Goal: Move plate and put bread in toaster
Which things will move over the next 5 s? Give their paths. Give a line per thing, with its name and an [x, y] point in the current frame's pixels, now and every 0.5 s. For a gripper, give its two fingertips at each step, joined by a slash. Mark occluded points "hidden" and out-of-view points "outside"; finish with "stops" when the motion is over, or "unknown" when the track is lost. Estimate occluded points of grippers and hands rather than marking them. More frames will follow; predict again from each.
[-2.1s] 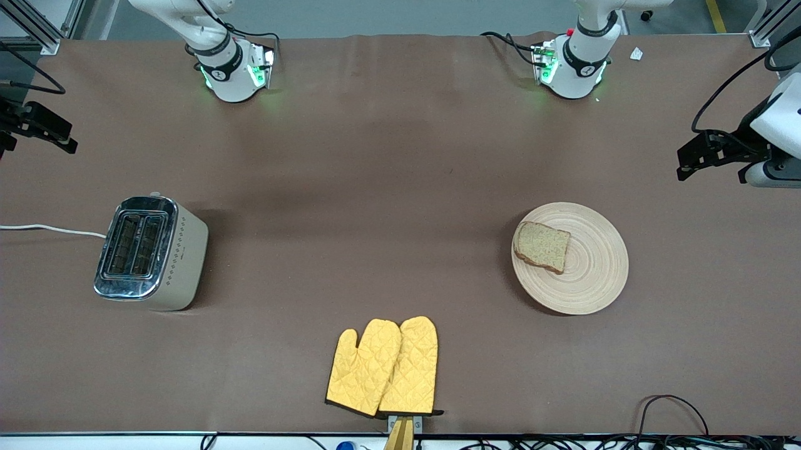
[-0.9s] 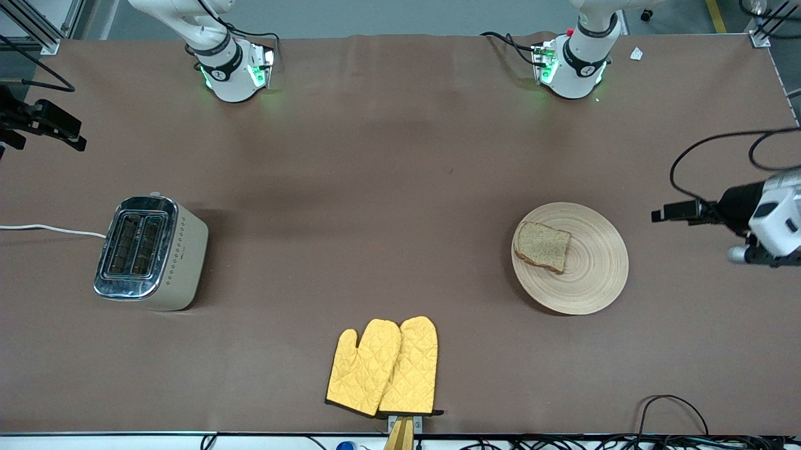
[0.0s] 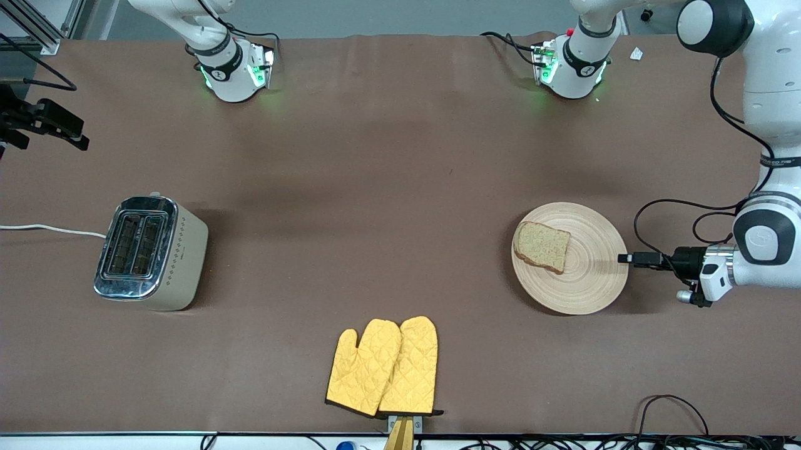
round wooden plate: [569, 257] [569, 257] [565, 256] [544, 257] [480, 273] [391, 286] [331, 262] [317, 251] stops
slice of bread: [542, 246] [542, 246] [538, 245] [517, 244] [454, 262] [364, 281] [305, 259] [292, 248] stops
robot's left gripper: [619, 259]/[634, 263] [611, 261]/[620, 267] [615, 264]/[617, 265] [596, 262]/[597, 263] [535, 280]/[536, 281] [437, 286]/[438, 286] [378, 255]/[380, 255] [361, 245]/[363, 246] [369, 260]/[386, 265] [440, 279]/[460, 286] [541, 280]/[567, 293]
robot's right gripper: [29, 144]/[85, 145] [34, 145]/[90, 145] [35, 144]/[90, 144] [34, 144]/[90, 144] [33, 142]/[89, 143] [40, 137]/[92, 138] [58, 149]/[107, 150] [82, 159]/[130, 158] [92, 162]/[139, 160] [131, 178]/[175, 177] [199, 208]/[237, 209]

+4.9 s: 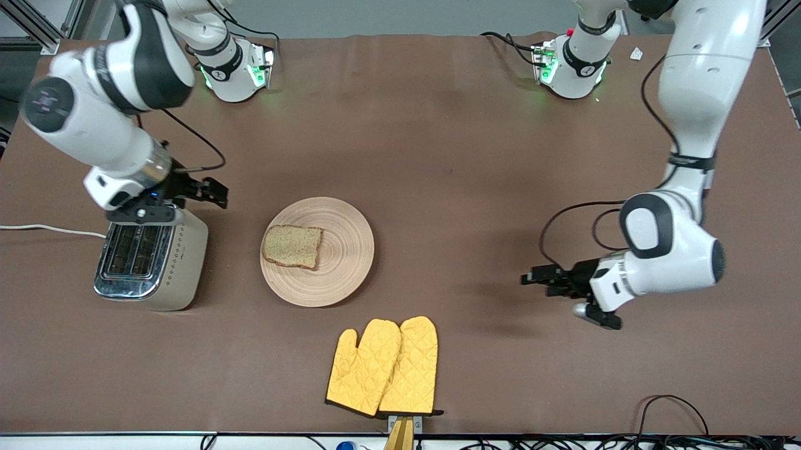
slice of bread: [292, 248] [292, 248] [292, 248] [292, 248] [293, 248] [296, 248] [293, 246] [286, 242] [266, 235] [212, 220] [159, 205]
robot's left gripper: [520, 281]/[543, 292] [609, 251]/[648, 268] [660, 209]/[711, 220] [670, 183]/[723, 188] [667, 186]/[719, 190] [689, 200]/[743, 202] [684, 194]/[737, 197] [678, 190]/[730, 190] stops
robot's right gripper: [184, 205]/[223, 204] [225, 226]/[260, 228] [241, 235]/[273, 237] [249, 236]/[275, 238] [261, 236]/[275, 238] [268, 236]/[274, 237] [270, 237]/[272, 237] [268, 234]/[268, 234] [249, 224]/[250, 224] [188, 194]/[189, 194] [116, 173]/[117, 173]

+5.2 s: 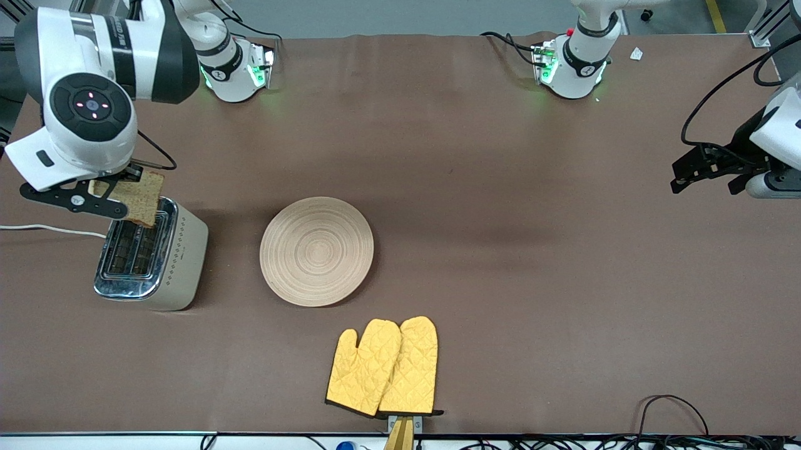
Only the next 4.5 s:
slice of bread: [134, 198] [136, 215] [138, 233] [139, 240] [139, 245] stops
robot's right gripper: [94, 173]/[95, 173] [90, 191]/[92, 191] [89, 216]/[90, 216] [94, 221]/[96, 221] [94, 228]/[96, 228] [105, 234]/[106, 235] [119, 232]/[152, 241] [150, 201]/[197, 213] [139, 174]/[189, 187] [75, 140]/[128, 143]

